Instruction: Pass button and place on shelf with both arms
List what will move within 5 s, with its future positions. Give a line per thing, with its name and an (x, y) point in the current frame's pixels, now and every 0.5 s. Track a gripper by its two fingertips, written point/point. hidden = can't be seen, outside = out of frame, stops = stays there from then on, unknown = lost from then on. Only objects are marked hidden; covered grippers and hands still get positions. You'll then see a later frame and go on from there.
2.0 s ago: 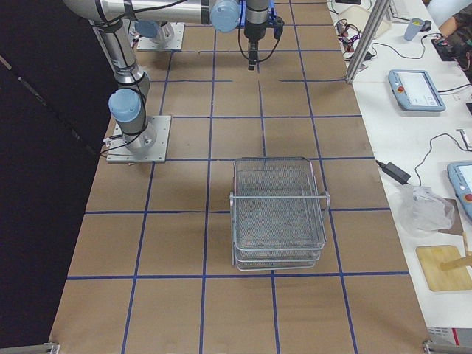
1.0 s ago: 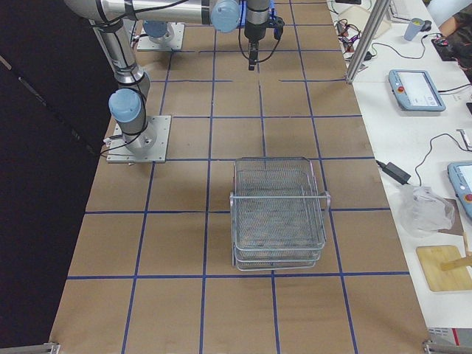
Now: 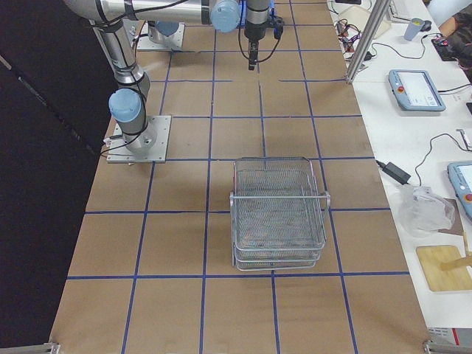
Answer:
blue push button with red cap: hidden hidden hidden hidden hidden hidden (285, 28) (280, 31) (275, 34) (270, 38) (269, 35)
left gripper: (251, 69)/(251, 63) (255, 68)/(255, 62) (258, 67)/(258, 61) (262, 66)/(262, 60) (265, 63)/(265, 57) (262, 59)/(272, 57) (250, 44)/(271, 52) (250, 42)/(272, 47) (251, 43)/(274, 43) (253, 43)/(275, 38) (251, 37)/(274, 32)
right gripper: outside outside outside outside outside outside (281, 26)/(289, 26) (277, 29)/(285, 29) (271, 32)/(280, 32) (266, 35)/(275, 35) (265, 34)/(274, 34)

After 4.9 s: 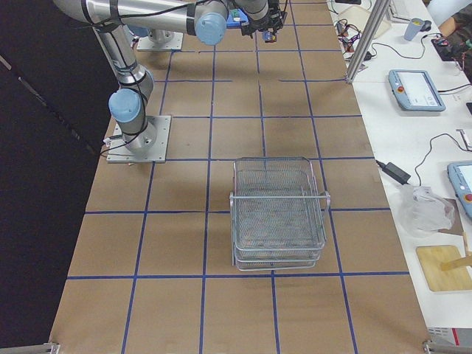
blue push button with red cap: (269, 35) (266, 34) (264, 32) (263, 31) (263, 29) (264, 35) (268, 47) (271, 59) (276, 92) (283, 150) (283, 170)
left gripper: (251, 37)/(274, 32) (250, 35)/(273, 31) (250, 34)/(272, 30) (250, 32)/(270, 29) (254, 28)/(266, 26) (258, 33)/(266, 31) (261, 45)/(269, 44) (264, 57)/(273, 56) (269, 89)/(277, 88) (275, 148)/(284, 146) (275, 167)/(285, 166)

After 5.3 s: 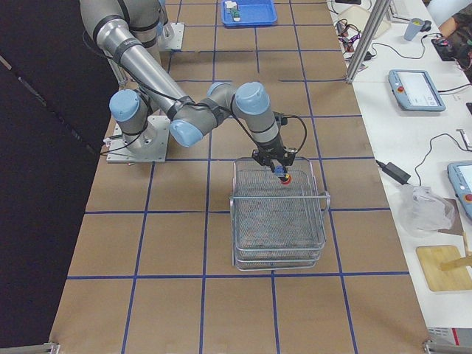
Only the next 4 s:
left gripper: (274, 171)/(284, 170) (266, 173)/(282, 173) (259, 173)/(281, 175) (257, 133)/(278, 137) (256, 92)/(274, 99) (255, 71)/(270, 78) (255, 68)/(265, 71) (255, 66)/(260, 64) (254, 64)/(257, 60)

